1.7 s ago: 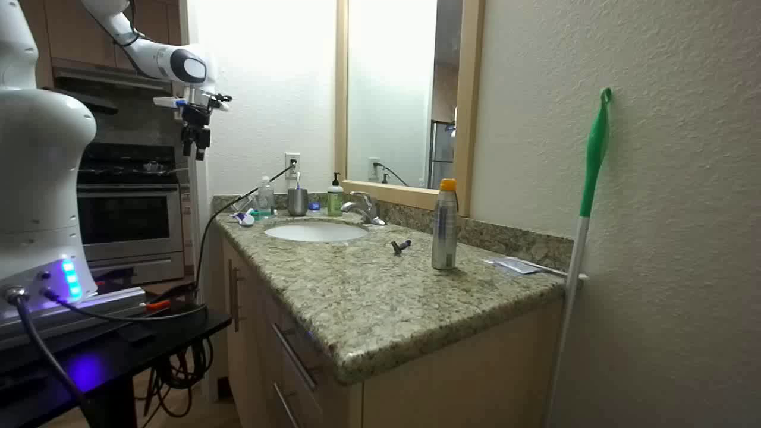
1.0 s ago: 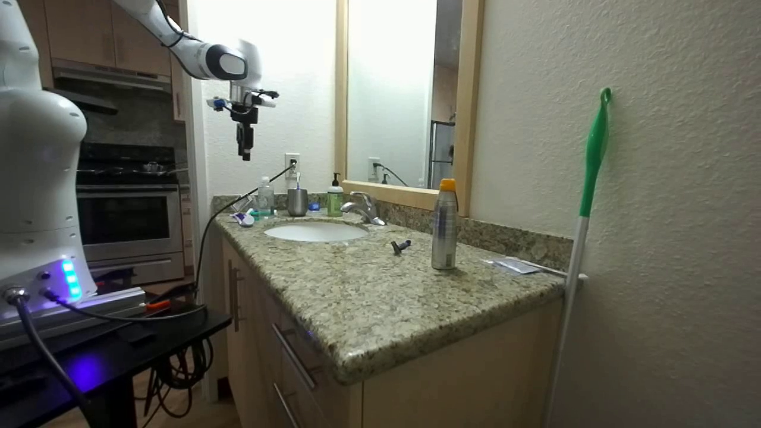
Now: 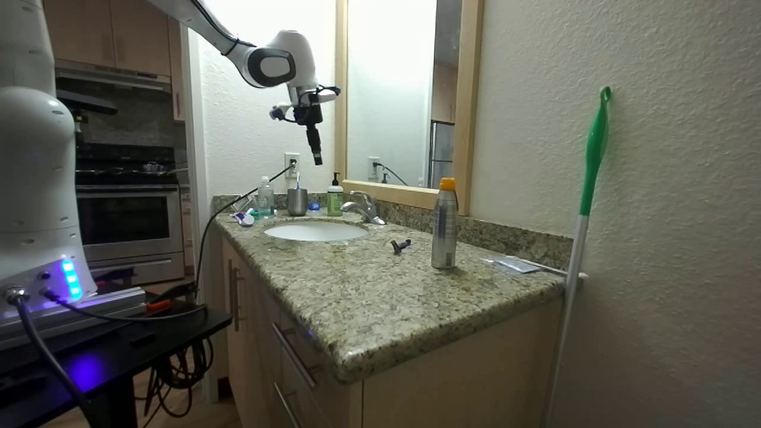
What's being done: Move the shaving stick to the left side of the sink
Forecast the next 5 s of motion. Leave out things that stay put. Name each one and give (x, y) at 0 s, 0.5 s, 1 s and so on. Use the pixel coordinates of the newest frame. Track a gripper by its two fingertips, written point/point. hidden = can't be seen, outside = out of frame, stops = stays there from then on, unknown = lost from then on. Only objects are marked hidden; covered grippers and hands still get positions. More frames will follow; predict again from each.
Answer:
gripper: (320, 165)/(317, 159) (380, 190)/(377, 184) (378, 186)/(370, 179) (414, 182)/(399, 183) (397, 193)/(377, 190) (386, 199)/(361, 198) (396, 206)/(369, 208) (406, 216)/(378, 221) (405, 240)/(377, 242) (412, 243)/(385, 243) (406, 247)/(383, 245)

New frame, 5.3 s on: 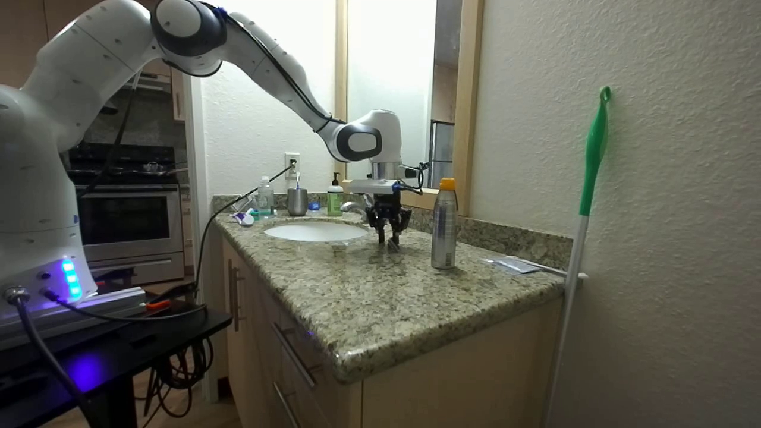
purple shaving razor: (394, 244) (382, 240) (349, 205) (308, 178) (281, 167) (258, 169) (231, 169) (242, 169) (243, 172) (247, 181) (251, 191)
gripper: (395, 245)/(382, 244) (388, 245)/(383, 244) (352, 213)/(348, 212) (310, 182)/(304, 181) (271, 170)/(265, 169) (257, 175)/(251, 174) (224, 177)/(219, 176) (238, 177)/(233, 177) (238, 179)/(233, 180) (246, 185)/(243, 186) (248, 194)/(244, 195)

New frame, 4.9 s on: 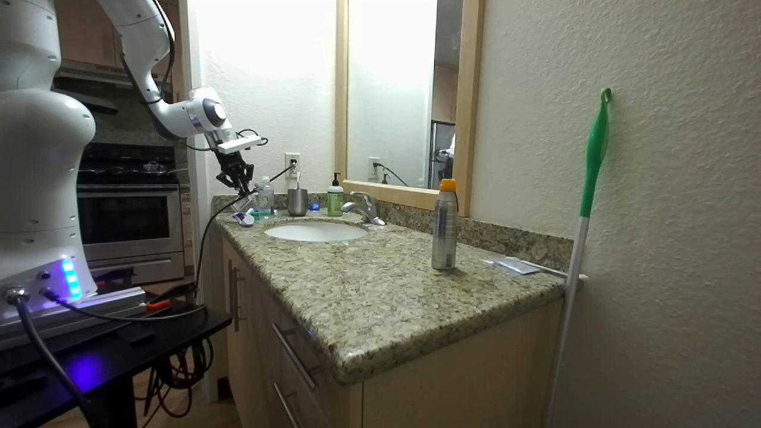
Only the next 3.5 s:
purple shaving razor: (251, 190) (252, 193) (257, 200) (260, 205) (271, 224) hidden hidden hidden
gripper: (247, 194)/(244, 195) (251, 195)/(247, 197) (254, 203)/(251, 205) (255, 204)/(252, 206) (257, 203)/(249, 209) (253, 198)/(233, 207) (254, 167)/(229, 172) (258, 156)/(231, 159)

